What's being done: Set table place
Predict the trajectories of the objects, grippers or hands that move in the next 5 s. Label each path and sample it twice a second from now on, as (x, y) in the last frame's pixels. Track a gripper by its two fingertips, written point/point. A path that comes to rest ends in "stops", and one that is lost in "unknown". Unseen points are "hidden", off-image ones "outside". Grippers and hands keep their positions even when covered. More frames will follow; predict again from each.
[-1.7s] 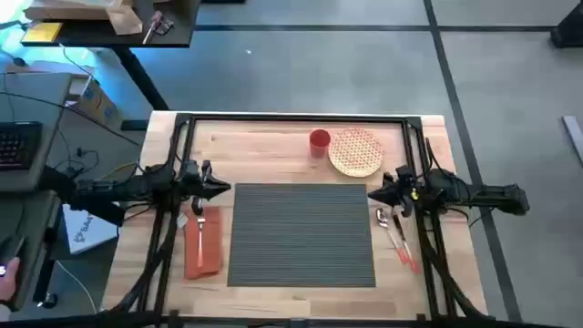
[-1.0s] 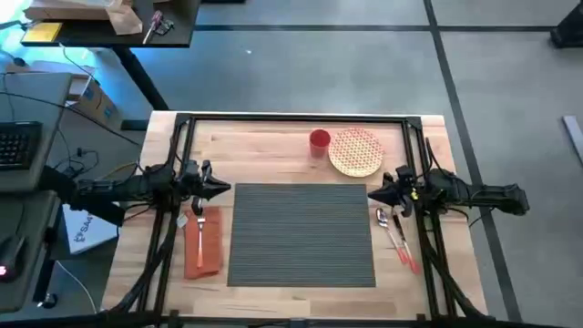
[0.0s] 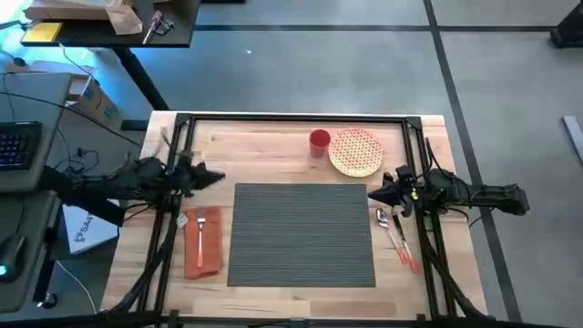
fork with red handle: (200, 239) (203, 239) (206, 239) (217, 237) (260, 222) (302, 208) (302, 208) (299, 206) (356, 208) (383, 249) (392, 256)
left gripper: (225, 177)/(225, 174) (220, 195)/(222, 193) (216, 213)/(218, 212) (221, 225)/(224, 224) (262, 208)/(266, 207) (304, 192)/(307, 190) (304, 193)/(307, 190) (301, 195)/(305, 189) (286, 206)/(296, 196) (276, 213)/(288, 206) (261, 223)/(274, 219)
right gripper: (368, 196)/(368, 194) (368, 196)/(368, 194) (368, 196)/(368, 194) (367, 194)/(367, 192) (361, 186)/(361, 184) (355, 179)/(355, 175) (312, 180)/(319, 167) (306, 186)/(308, 182) (358, 183)/(360, 180) (376, 224)/(380, 223) (380, 231)/(387, 231)

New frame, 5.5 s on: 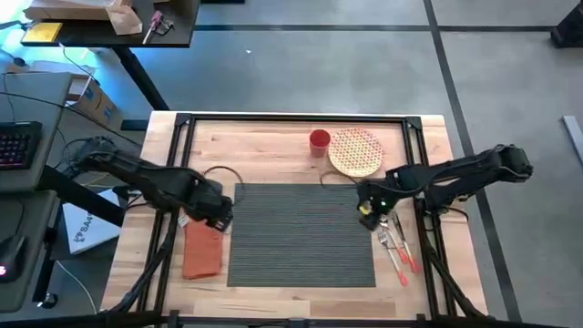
orange cloth napkin: (203, 242) (203, 242) (203, 242) (204, 239) (240, 194) (256, 195) (265, 210) (273, 225) (274, 230) stops
left gripper: (215, 222)/(230, 220) (204, 216)/(215, 214) (193, 209)/(201, 208) (196, 208)/(200, 207) (225, 168)/(227, 167) (233, 187)/(235, 186) (234, 223)/(237, 222) (236, 259)/(239, 258) (232, 269)/(235, 268) (228, 267)/(230, 266) (230, 262)/(232, 261)
right gripper: (363, 217)/(371, 214) (354, 207)/(360, 201) (345, 197)/(349, 188) (338, 199)/(344, 190) (330, 202)/(336, 192) (316, 206)/(321, 195) (301, 210)/(305, 199) (286, 215)/(289, 202) (261, 189)/(266, 181) (265, 187)/(270, 181) (266, 189)/(270, 183)

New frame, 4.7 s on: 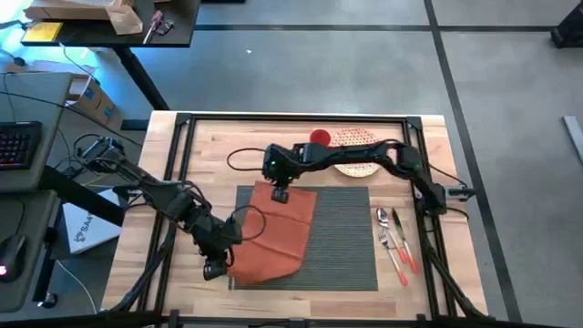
orange cloth napkin: (273, 233) (275, 232) (276, 231) (289, 207) (299, 192) (298, 208) (296, 224) (296, 239) (298, 249) stops
left gripper: (226, 265)/(229, 264) (232, 260)/(235, 259) (233, 260)/(236, 259) (236, 221)/(238, 219) (238, 195)/(239, 192) (234, 217)/(236, 215) (231, 240)/(233, 238) (228, 258)/(230, 257) stops
right gripper: (270, 189)/(274, 183) (264, 189)/(268, 183) (261, 184)/(262, 182) (310, 177)/(311, 175) (349, 177)/(350, 174) (345, 198)/(347, 195) (342, 220)/(343, 217) (341, 244)/(343, 241) (353, 279)/(355, 276) (354, 282)/(356, 277) (355, 285)/(358, 278)

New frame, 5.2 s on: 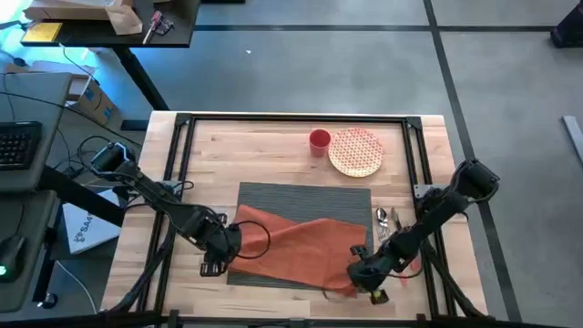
orange cloth napkin: (297, 251) (296, 251) (294, 251) (294, 251) (294, 251) (294, 252) (293, 253) (290, 254) (297, 243) (307, 228) (318, 214)
left gripper: (225, 261)/(228, 260) (225, 258)/(236, 251) (237, 232)/(251, 225) (234, 233)/(246, 227) (238, 238)/(248, 232) (236, 236)/(246, 231) (235, 233)/(242, 230) (236, 232)/(241, 230) (234, 219)/(240, 216) (230, 203)/(239, 198) (227, 187)/(238, 179)
right gripper: (355, 286)/(358, 278) (348, 237)/(352, 226) (345, 235)/(349, 224) (344, 234)/(348, 223) (346, 235)/(349, 224) (347, 241)/(349, 232) (347, 247)/(349, 241) (349, 245)/(351, 242) (354, 224)/(356, 222) (360, 198)/(362, 196) (365, 172)/(367, 169)

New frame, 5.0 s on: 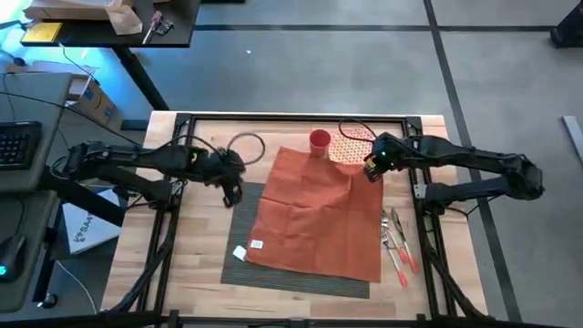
orange cloth napkin: (318, 214) (318, 214) (318, 215) (317, 217) (314, 220) (306, 231) (296, 243) (295, 235) (295, 228) stops
left gripper: (227, 187)/(238, 179) (234, 251)/(246, 243) (241, 264)/(252, 259) (246, 257)/(251, 255) (243, 254)/(246, 252) (232, 263)/(235, 261) (224, 263)/(227, 261) (237, 232)/(240, 230) (245, 208)/(250, 204) (235, 219)/(247, 211) (226, 254)/(238, 248)
right gripper: (365, 172)/(367, 169) (368, 192)/(373, 181) (368, 219)/(371, 208) (365, 254)/(367, 241) (358, 291)/(360, 281) (363, 296)/(365, 293) (368, 283)/(370, 280) (359, 239)/(361, 237) (352, 206)/(355, 202) (352, 217)/(355, 206) (353, 249)/(356, 238)

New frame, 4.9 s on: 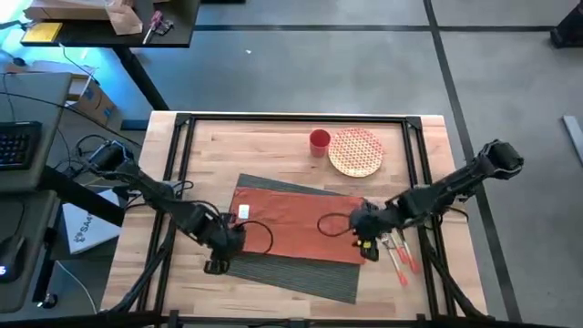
orange cloth napkin: (296, 226) (296, 226) (296, 226) (298, 242) (294, 253) (282, 234) (282, 233) (282, 232) (282, 231) (280, 234) (277, 243)
left gripper: (226, 253)/(238, 247) (229, 257)/(240, 251) (232, 254)/(237, 251) (229, 249)/(232, 248) (226, 251)/(229, 249) (230, 256)/(232, 254) (232, 257)/(235, 255) (230, 259)/(233, 258) (227, 262)/(230, 261) (224, 269)/(227, 268) (222, 282)/(225, 281)
right gripper: (353, 246)/(355, 234) (357, 261)/(359, 252) (355, 261)/(357, 256) (355, 241)/(356, 238) (329, 199)/(332, 196) (291, 184)/(295, 182) (285, 201)/(294, 198) (275, 237)/(283, 233) (263, 278)/(271, 272) (258, 304)/(264, 299) (264, 309)/(267, 306)

